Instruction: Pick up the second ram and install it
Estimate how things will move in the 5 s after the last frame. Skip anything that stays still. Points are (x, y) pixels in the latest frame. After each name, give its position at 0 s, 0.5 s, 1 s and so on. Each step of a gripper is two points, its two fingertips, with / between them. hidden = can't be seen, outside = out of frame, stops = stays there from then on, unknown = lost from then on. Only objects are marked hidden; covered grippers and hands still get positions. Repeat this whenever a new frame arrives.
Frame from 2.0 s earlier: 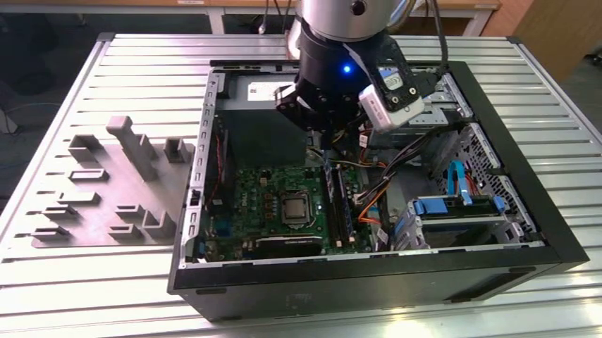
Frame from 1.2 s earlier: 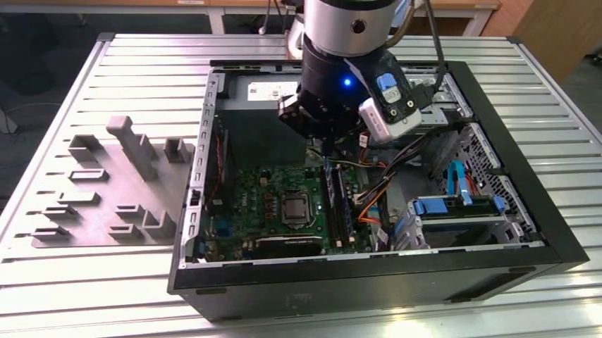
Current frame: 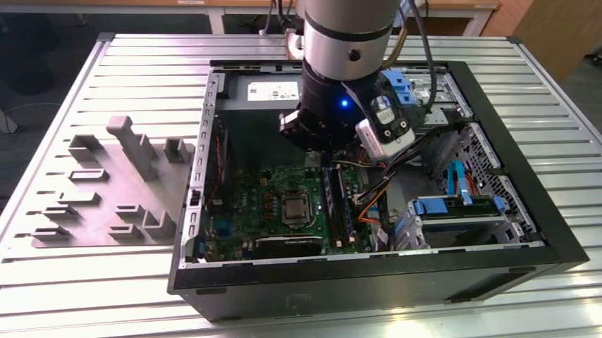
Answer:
RAM stick: (327, 185) (327, 188) (327, 190) (326, 192) (326, 194) (327, 196) (329, 196) (331, 197) stops
gripper: (325, 166)/(324, 166) (325, 170)/(323, 171) (324, 174)/(323, 175) (324, 178)/(323, 178) (323, 182)/(322, 182) (323, 185)/(322, 185) (324, 187)/(323, 187) (328, 187)/(327, 187) (332, 188)/(331, 188) stops

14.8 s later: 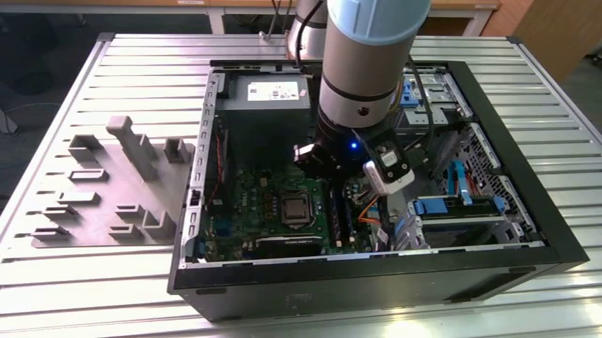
gripper: (338, 189)/(329, 190) (336, 189)/(331, 190) (334, 189)/(334, 189) (334, 189)/(334, 189) (334, 189)/(334, 189) (334, 188)/(334, 188) (333, 181)/(332, 181) (331, 174)/(331, 174) stops

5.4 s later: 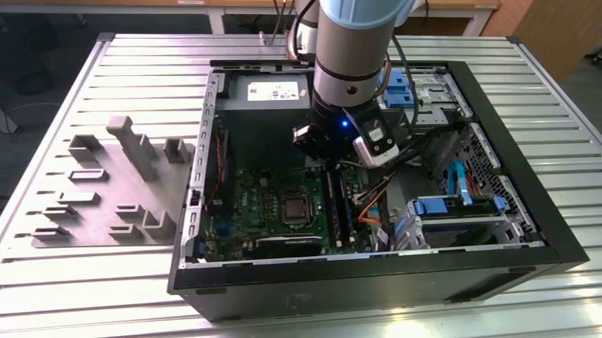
gripper: (329, 171)/(329, 171) (329, 172)/(328, 172) (329, 172)/(328, 172) (329, 172)/(328, 172) (328, 173)/(328, 173) (329, 172)/(328, 172) (329, 169)/(329, 169) (330, 170)/(329, 170) (331, 177)/(330, 177) (332, 185)/(332, 185) (333, 194)/(333, 194)

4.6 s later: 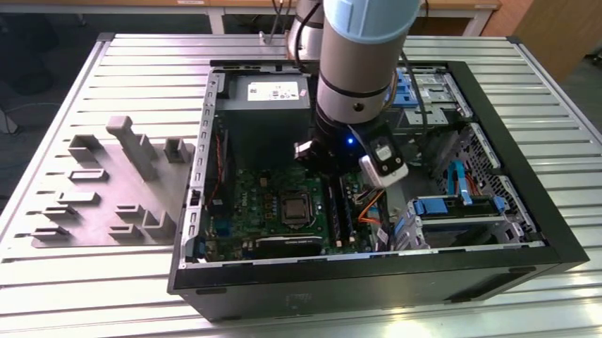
gripper: (332, 187)/(332, 187) (334, 196)/(333, 196) (335, 206)/(335, 206) (336, 213)/(336, 213) (337, 216)/(337, 216) stops

